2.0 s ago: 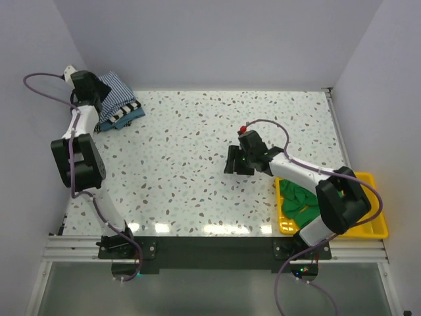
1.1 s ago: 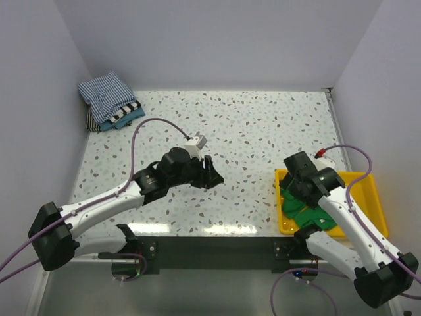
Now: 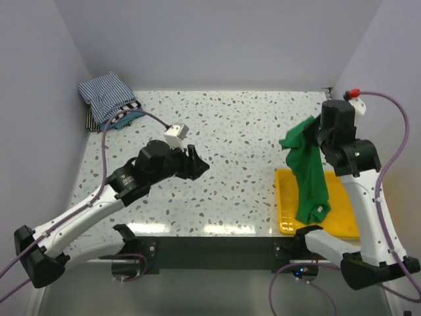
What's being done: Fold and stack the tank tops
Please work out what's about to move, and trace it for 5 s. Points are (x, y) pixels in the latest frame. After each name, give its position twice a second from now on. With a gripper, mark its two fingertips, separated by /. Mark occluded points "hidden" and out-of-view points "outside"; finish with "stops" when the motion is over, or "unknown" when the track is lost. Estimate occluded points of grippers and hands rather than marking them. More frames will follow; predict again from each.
green tank top: (307, 169) (230, 147) (214, 150) (215, 148) (215, 147) (199, 140) (217, 144) (227, 157) (232, 161) stops
robot's left gripper: (198, 162)/(208, 165) (154, 131)/(170, 130) (171, 168)/(184, 167) (191, 175)/(202, 173) (205, 160)/(209, 159) (189, 118)/(190, 117) (192, 107)/(201, 107) (184, 145)/(189, 143) (188, 160)/(193, 159) (188, 165)/(191, 164) (187, 166)/(191, 165)
robot's right gripper: (305, 127)/(305, 127) (210, 110)/(210, 110) (240, 164)/(251, 165) (235, 184)/(246, 181) (244, 183)/(245, 183) (239, 152)/(239, 152) (233, 155)/(235, 155) (228, 175)/(236, 173) (229, 183)/(232, 182) (217, 157)/(217, 157) (225, 184)/(233, 181)

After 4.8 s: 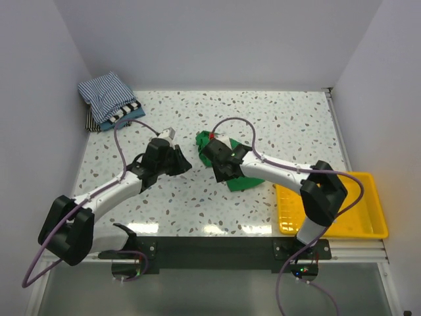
green tank top: (232, 161) (232, 161) (226, 160) (211, 158) (213, 165) (213, 169) (213, 169) (213, 169) (213, 168) (212, 167) (210, 147)
robot's left gripper: (187, 166)/(191, 166) (187, 166)/(191, 165) (182, 169)/(185, 168) (171, 165)/(175, 164) (174, 183)/(178, 181) (173, 177)/(182, 174) (174, 179)/(182, 177) (180, 177)/(180, 177) (180, 174)/(180, 174) (178, 164)/(178, 164) (143, 86)/(143, 86)
robot's right gripper: (222, 177)/(230, 175) (225, 188)/(233, 185) (220, 176)/(220, 176) (224, 147)/(224, 147) (256, 200)/(265, 202) (234, 197)/(241, 196) (238, 199)/(245, 197) (240, 199)/(242, 198) (236, 201)/(241, 199) (245, 193)/(245, 193) (284, 116)/(284, 116)

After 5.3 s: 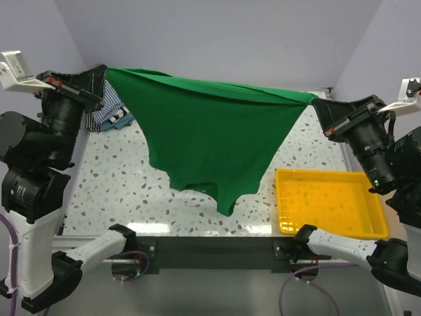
green tank top: (210, 132) (194, 132) (184, 47) (203, 136) (205, 149) stops
robot's left gripper: (105, 62)/(105, 62) (149, 46)/(149, 46) (119, 16)/(119, 16) (158, 173)/(158, 173) (158, 187)/(159, 186) (157, 187)/(160, 186) (158, 191)/(161, 190) (158, 191)/(162, 190) (159, 193)/(163, 193) (161, 186)/(161, 186) (160, 184)/(160, 184)
robot's right gripper: (312, 96)/(312, 96) (243, 62)/(243, 62) (259, 51)/(259, 51) (251, 176)/(251, 176) (257, 190)/(259, 191) (250, 186)/(256, 187) (254, 188)/(261, 188) (254, 187)/(261, 187) (254, 189)/(261, 189) (254, 189)/(261, 190) (251, 189)/(259, 190)

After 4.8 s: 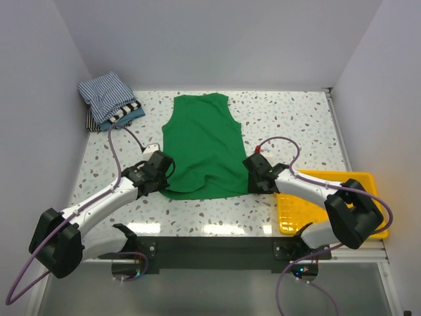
green tank top: (205, 149) (205, 149) (212, 147) (229, 157) (235, 164) (235, 165) (235, 165) (235, 163) (232, 154) (230, 160) (198, 131)
robot's left gripper: (161, 184)/(161, 184) (160, 183)/(160, 183) (156, 173)/(156, 173) (159, 150)/(159, 150) (205, 217)/(212, 217) (243, 218)/(251, 216) (232, 219)/(242, 216) (232, 212)/(232, 212) (191, 156)/(191, 156) (135, 124)/(135, 124) (153, 67)/(153, 67)
robot's right gripper: (252, 189)/(260, 190) (253, 188)/(253, 188) (270, 175)/(270, 175) (277, 135)/(277, 135) (276, 165)/(276, 165) (279, 164)/(279, 164) (280, 166)/(280, 166) (280, 166)/(280, 166) (293, 133)/(293, 133) (331, 103)/(331, 103) (263, 78)/(263, 78)

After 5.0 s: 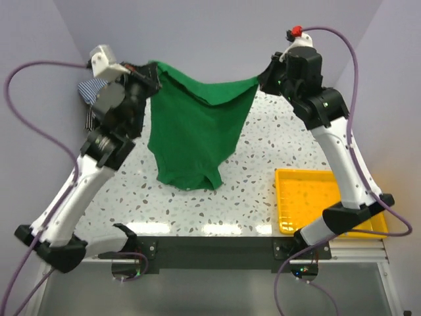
green tank top: (196, 128) (201, 52) (205, 111) (209, 140) (212, 148) (212, 149) (212, 149) (212, 149) (212, 149) (215, 156) (216, 159)
robot's left gripper: (153, 62)/(153, 62) (143, 10)/(143, 10) (154, 112)/(154, 112) (159, 174)/(159, 174) (160, 191)/(162, 188) (150, 161)/(157, 154) (134, 115)/(142, 108) (128, 112)/(135, 105) (132, 122)/(139, 115) (157, 152)/(164, 147) (167, 156)/(173, 152)
robot's right gripper: (261, 76)/(261, 76) (261, 27)/(261, 27) (254, 125)/(254, 125) (261, 184)/(261, 184) (264, 189)/(265, 189) (242, 179)/(247, 179) (166, 188)/(170, 187) (161, 192)/(165, 190) (163, 195)/(164, 195) (187, 215)/(187, 215) (196, 221)/(196, 221)

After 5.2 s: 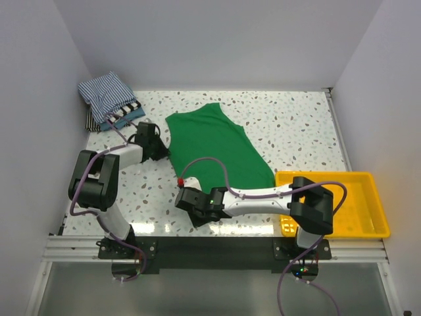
green tank top: (216, 160) (207, 163) (200, 164) (201, 165) (203, 165) (203, 165) (202, 166) (199, 167) (196, 171) stops
robot's left gripper: (168, 154)/(169, 153) (160, 148)/(161, 148) (149, 138)/(149, 138) (167, 133)/(167, 133) (180, 136)/(180, 136) (175, 134)/(187, 130) (192, 134)/(199, 132) (199, 145)/(206, 143) (196, 150)/(204, 148) (202, 146)/(210, 145) (213, 175)/(220, 176)
robot's right gripper: (195, 222)/(195, 222) (177, 225)/(177, 225) (162, 219)/(162, 219) (183, 211)/(183, 211) (196, 214)/(196, 214) (202, 208)/(212, 205) (217, 189)/(224, 188) (218, 205)/(223, 204) (204, 221)/(211, 218) (233, 161)/(240, 162) (228, 142)/(233, 143)

